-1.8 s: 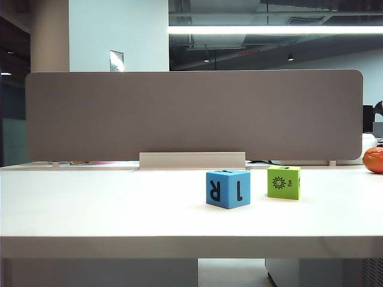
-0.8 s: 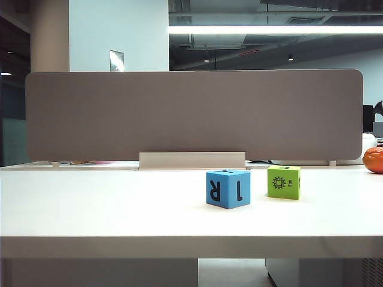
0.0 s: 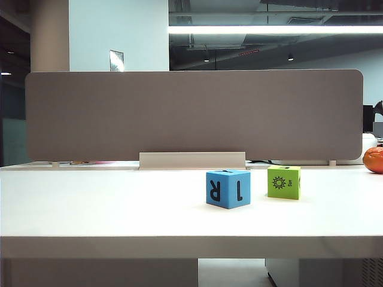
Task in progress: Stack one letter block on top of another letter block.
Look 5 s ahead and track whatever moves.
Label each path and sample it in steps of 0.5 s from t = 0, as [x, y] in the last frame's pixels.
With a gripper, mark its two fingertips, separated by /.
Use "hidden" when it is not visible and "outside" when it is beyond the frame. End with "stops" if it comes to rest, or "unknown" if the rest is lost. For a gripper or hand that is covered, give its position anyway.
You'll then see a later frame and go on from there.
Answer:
robot's right gripper: outside outside outside outside [351, 93]/[364, 95] [297, 117]/[324, 115] [280, 155]/[306, 147] [279, 165]/[301, 153] [269, 173]/[292, 162] [272, 183]/[296, 174] [273, 184]/[296, 175]

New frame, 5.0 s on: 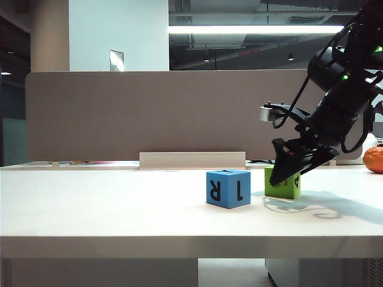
green letter block: [282, 182] [279, 177] [259, 151] [241, 139] [230, 145] [227, 149] [225, 154] stops
robot's right gripper: [273, 184]/[296, 175] [279, 180]/[291, 176] [271, 136]/[285, 134] [230, 137]/[244, 137] [229, 143]/[243, 141] [224, 148]/[241, 145] [224, 148]/[241, 145] [220, 148]/[243, 144] [219, 145]/[247, 141] [256, 84]/[278, 77] [294, 66]/[294, 66]

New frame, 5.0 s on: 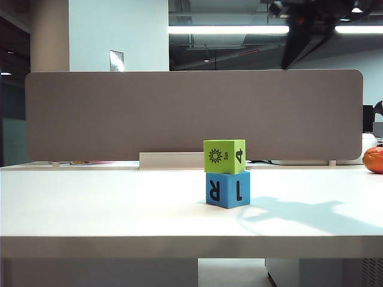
robot's right gripper: [290, 67]/[291, 67] [357, 69]/[358, 69] outside outside outside outside outside outside outside outside outside

